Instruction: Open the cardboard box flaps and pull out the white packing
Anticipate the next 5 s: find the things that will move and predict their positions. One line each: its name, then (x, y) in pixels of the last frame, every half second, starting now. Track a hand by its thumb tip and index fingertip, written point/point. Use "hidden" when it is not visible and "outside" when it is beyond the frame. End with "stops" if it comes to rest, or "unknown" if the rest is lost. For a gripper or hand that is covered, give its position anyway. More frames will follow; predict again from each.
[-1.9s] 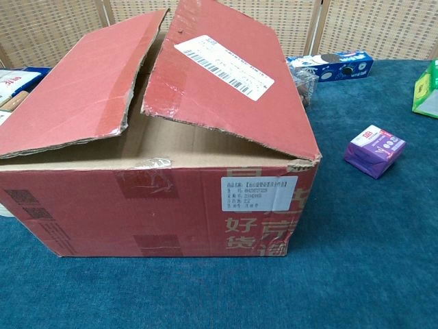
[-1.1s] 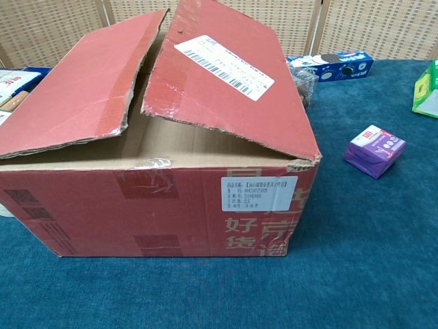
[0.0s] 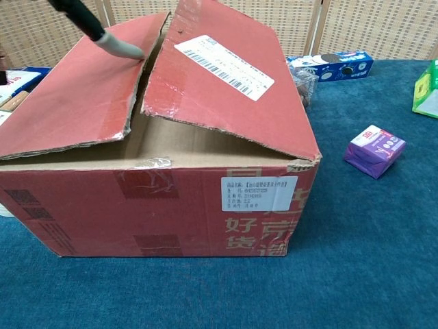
red cardboard box: (162, 136) (162, 136) (163, 137) (186, 136) (177, 141) (175, 141) (175, 141) (169, 137) (164, 134) (165, 136) (167, 139)
five-fingered robot hand: (142, 56)/(164, 0) (178, 41)/(201, 0) outside outside outside (258, 70)/(313, 1) (195, 72)/(255, 5) (138, 49)/(184, 2) (68, 24)/(102, 0) outside outside

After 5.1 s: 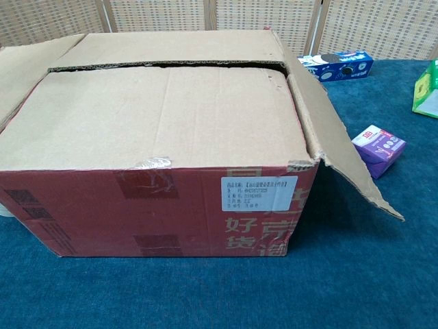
red cardboard box: (168, 140) (168, 140) (168, 140) (168, 138) (168, 131) (168, 131) (168, 134) (168, 140) stops
five-fingered robot hand: outside (85, 87)/(134, 3) (104, 77)/(149, 1) (116, 65)/(157, 0) outside outside outside (141, 17)/(147, 6) (165, 24)/(146, 37) (189, 22)/(154, 60) (203, 51)/(166, 82)

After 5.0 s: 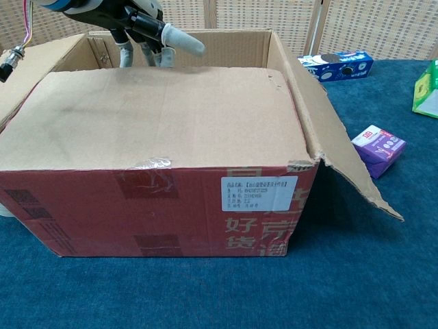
red cardboard box: (168, 140) (168, 140) (168, 140) (167, 134) (168, 125) (169, 124) (172, 123) (183, 119) (174, 186) (169, 184) (168, 184)
five-fingered robot hand: (203, 51)/(166, 82) (209, 60)/(174, 97) (216, 49)/(187, 91) (232, 8)/(201, 58) (236, 0)/(198, 31) outside outside outside (193, 111)/(214, 151) outside outside

